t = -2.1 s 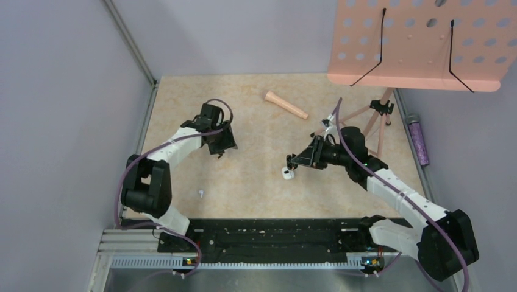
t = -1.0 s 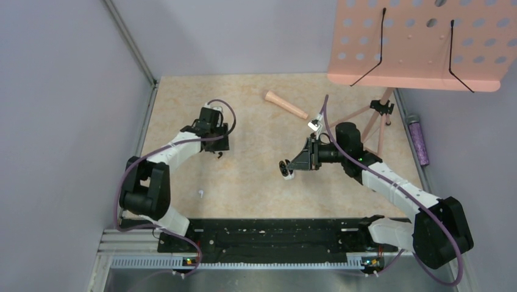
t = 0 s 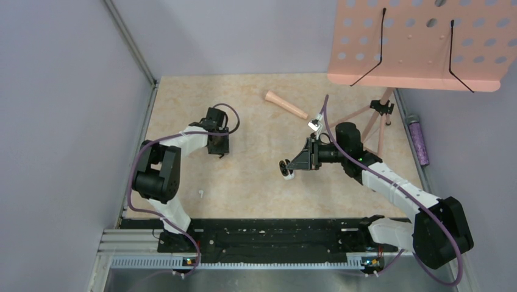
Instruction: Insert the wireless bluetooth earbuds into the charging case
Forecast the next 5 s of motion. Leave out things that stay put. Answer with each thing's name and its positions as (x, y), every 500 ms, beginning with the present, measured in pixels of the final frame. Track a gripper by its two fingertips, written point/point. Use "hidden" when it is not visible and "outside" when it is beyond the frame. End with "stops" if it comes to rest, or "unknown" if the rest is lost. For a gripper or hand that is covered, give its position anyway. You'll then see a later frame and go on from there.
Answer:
black charging case: (285, 168) (285, 168) (285, 168) (285, 168) (285, 168) (285, 168) (285, 168) (282, 165) (277, 160) (273, 155) (271, 147)
black earbud: (221, 156) (226, 156) (229, 157) (229, 157) (230, 152) (233, 143) (235, 134) (243, 130) (255, 129) (265, 130) (271, 137)
robot's left gripper: (220, 153)/(227, 153) (222, 154)/(229, 154) (226, 156)/(231, 156) (226, 155)/(231, 154) (227, 155)/(231, 154) (227, 153)/(230, 153) (232, 131)/(235, 131) (241, 120)/(243, 120) (255, 119)/(257, 120) (264, 122)/(266, 124) (271, 133)/(272, 135)
robot's right gripper: (287, 166)/(288, 166) (287, 166)/(288, 166) (287, 166)/(288, 166) (287, 166)/(288, 166) (287, 166)/(288, 166) (287, 166)/(288, 166) (287, 166)/(288, 166) (284, 165)/(285, 165) (278, 157)/(279, 157) (276, 153)/(276, 154) (274, 144)/(275, 146)

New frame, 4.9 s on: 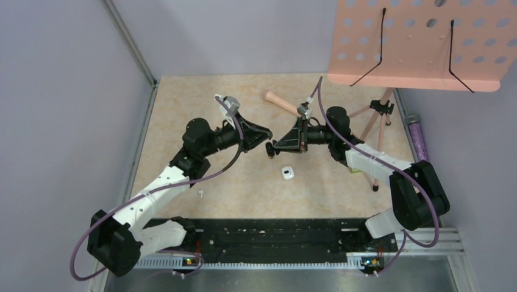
robot's left gripper: (270, 131)/(271, 133) (271, 135)/(272, 137) (271, 137)/(273, 139) (272, 138)/(273, 140) (272, 137)/(273, 139) (271, 136)/(273, 138) (272, 135)/(273, 137) (274, 137)/(275, 139) stops

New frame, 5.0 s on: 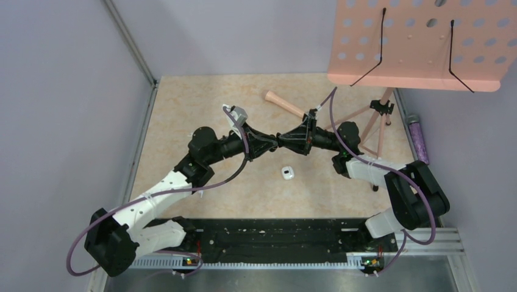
robot's left gripper: (276, 140)/(277, 142) (275, 142)/(276, 144) (275, 144)/(277, 147) (275, 144)/(277, 146) (275, 146)/(277, 149) (277, 148)/(279, 150) (279, 148)/(280, 151) (278, 149)/(279, 152) (277, 146)/(279, 149) (277, 142)/(278, 145) (277, 141)/(278, 144)

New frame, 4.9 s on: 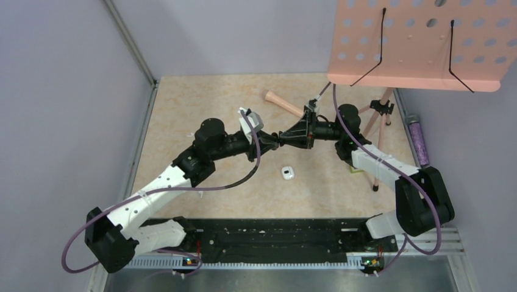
robot's left gripper: (277, 141)/(278, 144) (276, 144)/(279, 150) (278, 151)/(281, 159) (267, 138)/(280, 147) (268, 134)/(285, 142) (271, 134)/(285, 141) (270, 133)/(284, 139) (268, 131)/(281, 136) (265, 131)/(283, 138) (270, 135)/(286, 142) (272, 134)/(287, 140)
robot's right gripper: (280, 136)/(280, 139) (282, 136)/(283, 139) (283, 132)/(283, 135) (285, 132)/(285, 136) (287, 129)/(288, 133) stops

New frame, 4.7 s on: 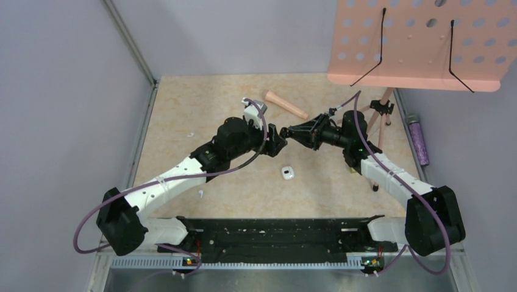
robot's left gripper: (271, 135)/(286, 141) (273, 134)/(286, 140) (272, 133)/(283, 137) (271, 131)/(280, 134) (270, 130)/(279, 133) (268, 129)/(278, 132) (265, 128)/(275, 131) (263, 129)/(280, 136) (269, 134)/(282, 141) (268, 133)/(282, 139) (267, 130)/(280, 136)

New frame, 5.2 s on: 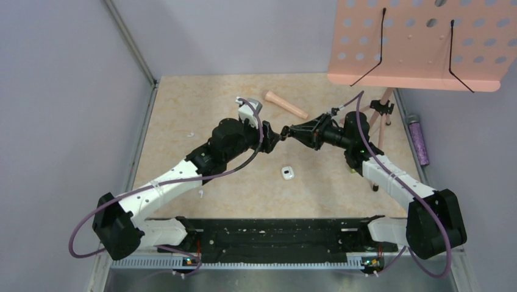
black charging case: (285, 133) (285, 133) (284, 134) (282, 145) (282, 148) (283, 146) stops
robot's left gripper: (267, 129)/(280, 135) (265, 129)/(278, 133) (263, 127)/(277, 132) (255, 126)/(268, 129) (264, 141)/(277, 145) (273, 151)/(283, 145) (277, 153)/(283, 149) (277, 149)/(282, 146) (277, 149)/(282, 147) (278, 146)/(282, 144) (279, 145)/(282, 143)
robot's right gripper: (290, 129)/(290, 133) (290, 128)/(290, 132) (290, 129)/(290, 133) (287, 141)/(287, 144) (286, 145)/(287, 148) (287, 141)/(288, 145) stops

